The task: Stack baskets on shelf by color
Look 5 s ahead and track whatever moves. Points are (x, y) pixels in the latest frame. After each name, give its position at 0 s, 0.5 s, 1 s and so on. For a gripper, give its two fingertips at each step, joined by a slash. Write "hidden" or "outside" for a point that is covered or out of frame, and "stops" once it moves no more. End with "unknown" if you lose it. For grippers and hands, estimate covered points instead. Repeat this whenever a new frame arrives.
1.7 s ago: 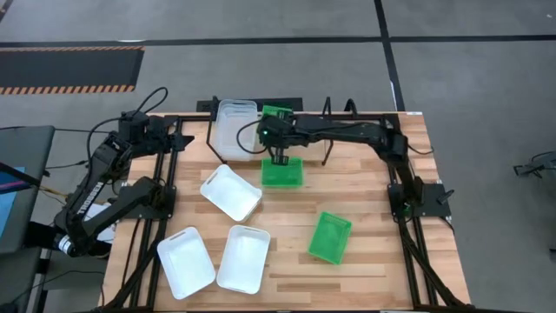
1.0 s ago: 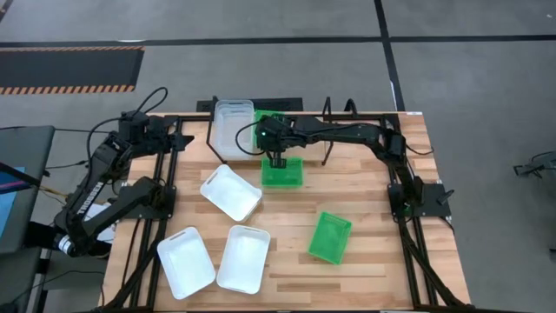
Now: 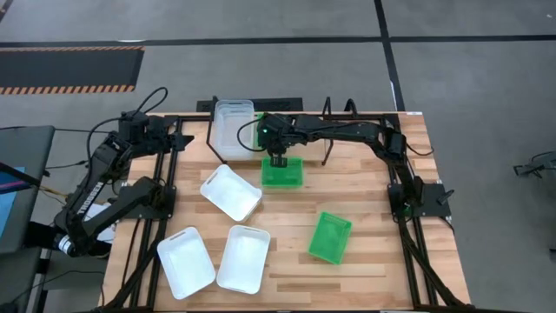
green basket: (282, 172) (282, 172) (282, 173) (283, 174) (288, 179) (286, 182) (281, 177) (277, 177) (281, 178) (287, 169) (282, 114)
robot's right gripper: (271, 147)/(271, 141) (278, 153)/(280, 143) (293, 190)/(291, 180) (302, 191)/(301, 182) (288, 212)/(286, 204) (308, 202)/(303, 194) (314, 199)/(309, 191) (300, 190)/(294, 182) (299, 187)/(294, 180) (302, 201)/(301, 200) (286, 146)/(285, 146)

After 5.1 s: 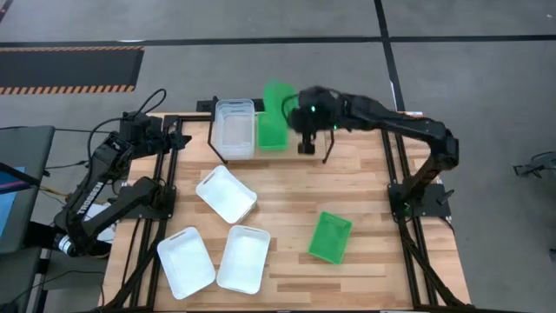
green basket: (281, 103) (275, 117) (273, 124) (274, 126) (273, 128) (273, 130) (270, 131) stops
robot's right gripper: (286, 129)/(286, 129) (280, 134)/(280, 133) (277, 141)/(277, 141) (279, 141)/(279, 138) (278, 143)/(278, 136) (293, 133)/(295, 124) (291, 144)/(291, 137) (286, 144)/(287, 136) (314, 178)/(317, 171) (333, 240)/(335, 227) (316, 266)/(321, 250)

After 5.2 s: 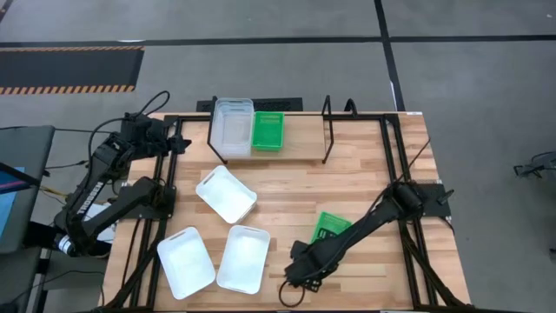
green basket: (330, 237) (328, 240) (303, 196) (283, 145) (273, 114) (269, 125) stops
robot's right gripper: (316, 267)/(321, 252) (320, 261)/(322, 257) (319, 249)/(319, 249) (283, 144)/(283, 144) (269, 131)/(269, 131) (269, 138)/(269, 137) (267, 137)/(267, 133) (267, 140)/(268, 130) (269, 175)/(269, 163) (256, 209)/(249, 200) (258, 213)/(251, 205)

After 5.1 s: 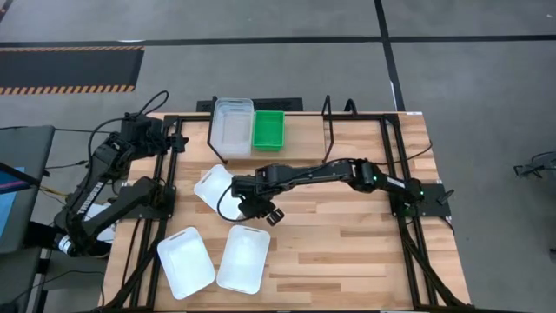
white basket: (224, 193) (225, 193) (225, 193) (221, 165) (275, 101) (292, 109) (302, 117) (304, 125) (304, 129) stops
robot's right gripper: (258, 213)/(251, 205) (245, 213)/(238, 205) (247, 210)/(246, 208) (242, 188)/(242, 188) (279, 127)/(279, 127) (299, 133)/(299, 133) (305, 142)/(305, 142) (307, 148)/(307, 148) (307, 150)/(307, 149) (305, 151)/(305, 148) (295, 148)/(297, 136)

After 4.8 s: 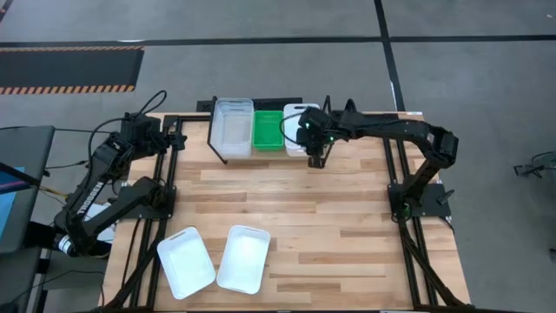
white basket: (243, 259) (243, 259) (243, 259) (246, 256) (262, 239) (280, 186) (296, 114) (303, 114) (307, 116) (305, 122) (304, 126)
robot's right gripper: (305, 152)/(305, 145) (273, 167)/(274, 153) (254, 221)/(252, 208) (251, 238)/(248, 226) (260, 232)/(260, 231) (274, 150)/(274, 150) (302, 87)/(302, 87) (307, 92)/(307, 92) (306, 98)/(306, 98) (305, 101)/(304, 99) (303, 100)/(303, 94)

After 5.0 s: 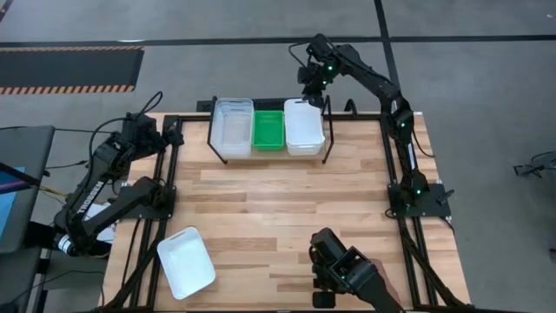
white basket: (186, 263) (186, 263) (186, 263) (186, 263) (186, 263) (216, 250) (245, 237) (269, 227) (269, 227) (270, 225) (275, 214)
robot's left gripper: (173, 138)/(182, 136) (186, 146)/(193, 145) (195, 175)/(198, 178) (188, 212)/(195, 219) (181, 249)/(188, 258) (206, 254)/(207, 256) (274, 225)/(274, 225) (239, 224)/(239, 224) (210, 200)/(213, 204) (207, 203)/(215, 209) (201, 197)/(210, 203)
robot's right gripper: (303, 100)/(303, 94) (297, 93)/(299, 82) (288, 113)/(287, 100) (292, 132)/(291, 119) (291, 138)/(289, 126) (291, 140)/(289, 127) (296, 153)/(295, 141) (290, 163)/(288, 150) (258, 202)/(250, 191) (260, 204)/(254, 194) (268, 202)/(267, 201)

